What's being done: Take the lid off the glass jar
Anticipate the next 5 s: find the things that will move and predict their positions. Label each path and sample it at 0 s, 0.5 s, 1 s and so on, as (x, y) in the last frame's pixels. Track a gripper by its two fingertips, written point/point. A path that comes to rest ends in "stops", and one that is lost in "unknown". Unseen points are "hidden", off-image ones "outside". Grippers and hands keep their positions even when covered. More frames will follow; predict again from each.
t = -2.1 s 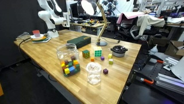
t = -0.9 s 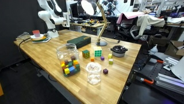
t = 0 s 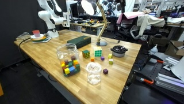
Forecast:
gripper: (123, 13)/(120, 11) (123, 13)/(119, 11) (116, 25)/(114, 25) (111, 27)/(109, 27) (110, 29)/(109, 29) (106, 43)/(104, 46) (105, 44)/(103, 47) (103, 47)/(102, 51) (101, 54)/(100, 60) (96, 57)/(95, 64) (95, 61)/(95, 68)

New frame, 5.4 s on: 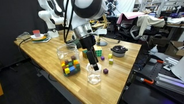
clear glass lid: (94, 67) (94, 68) (94, 68) (94, 69) (94, 69) (94, 65) (103, 59) (113, 59) (118, 64) (116, 65) (114, 68)
gripper: (96, 62)/(97, 69) (96, 63)/(96, 70) (95, 63)/(96, 70) (95, 65)/(96, 69) (95, 65)/(95, 67) (94, 60)/(94, 63) (105, 55)/(105, 57) (115, 56)/(113, 58) (121, 62)/(119, 64) (119, 62)/(116, 63) (116, 66)/(114, 67)

